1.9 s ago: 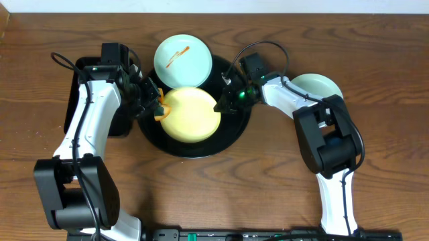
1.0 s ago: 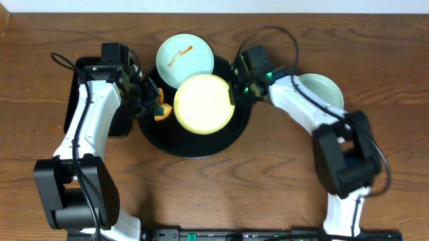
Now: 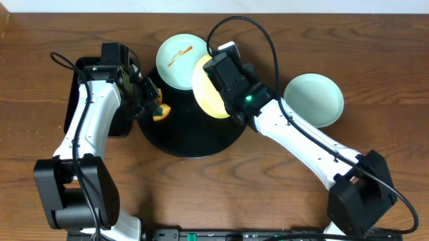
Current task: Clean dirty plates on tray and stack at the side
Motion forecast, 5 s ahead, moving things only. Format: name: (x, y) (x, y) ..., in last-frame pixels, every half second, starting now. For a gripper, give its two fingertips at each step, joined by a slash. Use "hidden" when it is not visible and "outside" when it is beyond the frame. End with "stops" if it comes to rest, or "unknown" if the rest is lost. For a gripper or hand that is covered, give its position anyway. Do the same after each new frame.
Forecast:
yellow plate: (220, 85) (224, 82) (227, 80) (227, 82) (236, 93) (235, 95) (234, 95) (229, 96) (235, 97) (280, 80) (306, 89)
robot's right gripper: (239, 72)/(239, 72) (243, 62)/(243, 62) (236, 55)/(236, 55) (237, 60)/(237, 60) (252, 70)/(252, 70) (269, 71)/(279, 71) (251, 92)/(270, 94) (252, 94)/(252, 94) (260, 98)/(260, 98) (311, 84)/(311, 84) (339, 96)/(339, 96)

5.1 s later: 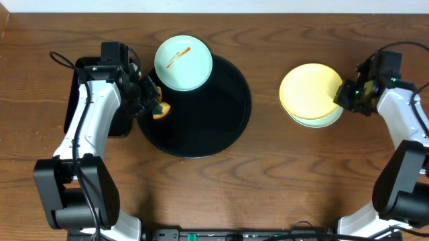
mint plate with sauce stain: (183, 63) (183, 63) (183, 63) (183, 63) (183, 63) (182, 69) (182, 82) (188, 92) (194, 102) stops
orange and green sponge: (160, 104) (160, 104) (158, 105) (149, 108) (147, 109) (147, 109) (152, 109) (163, 108) (174, 106) (180, 104) (185, 101)
robot's left gripper: (157, 103)/(158, 102) (157, 103)/(158, 102) (157, 103)/(158, 102) (145, 104)/(146, 104) (143, 105)/(144, 104) (143, 105)/(144, 104) (143, 105)/(144, 104) (147, 104)/(148, 103) (174, 103)/(175, 102) (188, 103)/(190, 103) (190, 90)/(191, 90)
robot's right gripper: (339, 98)/(339, 98) (335, 100)/(350, 108) (292, 70)/(321, 75) (216, 60)/(234, 59) (207, 67)/(218, 68) (203, 71)/(208, 72) (211, 83)/(211, 83) (221, 96)/(221, 96) stops

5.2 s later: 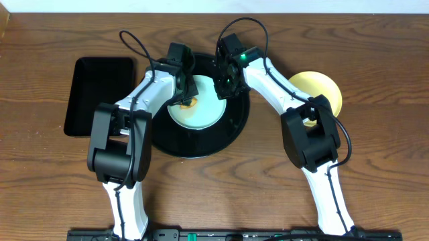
mint plate with sauce stain: (196, 102) (196, 102) (196, 102) (196, 102) (196, 102) (196, 102) (192, 104) (186, 103) (189, 101) (196, 94) (203, 86)
orange and green sponge: (188, 100) (194, 99) (197, 101) (197, 108) (197, 115) (198, 117) (203, 119) (199, 117) (170, 95) (151, 82) (149, 82)
robot's left gripper: (183, 99)/(184, 98) (195, 98)/(196, 98) (183, 100)/(184, 100) (189, 117)/(190, 116) (198, 120)/(199, 120) (198, 120)/(199, 120) (205, 122)/(206, 122) (203, 123)/(204, 123) (165, 83)/(166, 83) (148, 82)/(149, 82) (146, 83)/(147, 82)
robot's right gripper: (222, 95)/(222, 95) (222, 95)/(222, 95) (223, 96)/(223, 96) (222, 96)/(222, 96) (207, 96)/(223, 93) (208, 94)/(219, 93) (212, 99)/(214, 100) (212, 101)/(212, 101) (212, 104)/(212, 104) (230, 86)/(230, 86) (227, 75)/(227, 75)

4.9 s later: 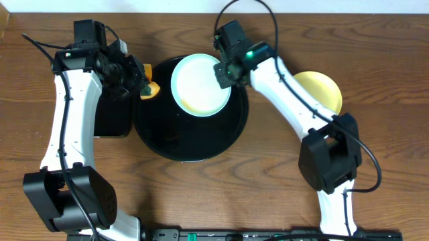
mint plate with sauce stain: (201, 85) (209, 87) (217, 86) (245, 85) (258, 77) (258, 77) (255, 79) (244, 87) (234, 96) (224, 103) (216, 108)
robot's right gripper: (227, 75)/(227, 75) (228, 73)/(228, 73) (235, 66)/(235, 66) (233, 68)/(233, 68) (227, 78)/(241, 74) (244, 73)/(260, 72) (232, 87)/(244, 85) (217, 96)/(228, 93) (203, 113)/(213, 108) (188, 127)/(197, 121) (200, 104)/(215, 99)

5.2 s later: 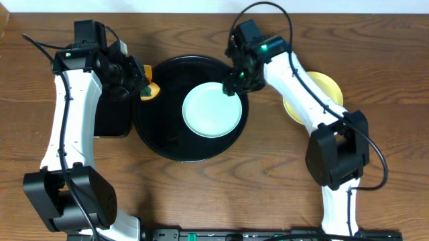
mint plate with sauce stain: (212, 110) (210, 111) (207, 112) (208, 108) (212, 101) (216, 94) (251, 84) (294, 83) (311, 96) stops
orange and green sponge: (149, 83) (149, 83) (149, 84) (149, 84) (149, 84) (149, 84) (149, 84) (149, 84) (149, 84) (139, 87) (107, 97)
robot's left gripper: (146, 83)/(147, 83) (147, 84)/(147, 84) (147, 84)/(147, 84) (147, 84)/(148, 84) (147, 84)/(147, 84) (147, 84)/(148, 84) (147, 84)/(147, 84) (147, 84)/(147, 84) (147, 84)/(147, 84) (139, 86)/(140, 85) (94, 92)/(95, 91)
robot's right gripper: (224, 91)/(240, 89) (225, 97)/(238, 94) (223, 102)/(236, 100) (218, 112)/(220, 112) (215, 111)/(215, 111) (233, 96)/(233, 96) (278, 85)/(278, 85) (334, 90)/(334, 90) (331, 102)/(338, 106) (333, 67)/(352, 73) (283, 66)/(307, 66)

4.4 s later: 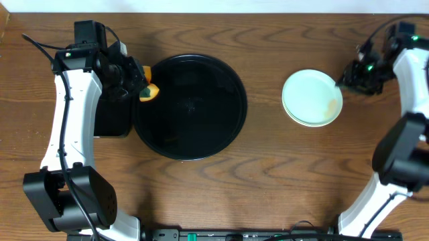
orange and green sponge: (147, 84) (116, 94) (95, 106) (97, 119) stops
robot's left gripper: (145, 85)/(146, 84) (104, 91)/(105, 90) (86, 104)/(98, 96) (81, 113)/(102, 98) (62, 103)/(86, 85) stops
robot's right gripper: (337, 80)/(349, 85) (291, 66)/(314, 67) (268, 69)/(293, 67) (267, 69)/(295, 67) (280, 65)/(316, 59) (322, 97)/(370, 87) (325, 100)/(374, 88) (304, 133)/(341, 125) (301, 141)/(336, 135) stops

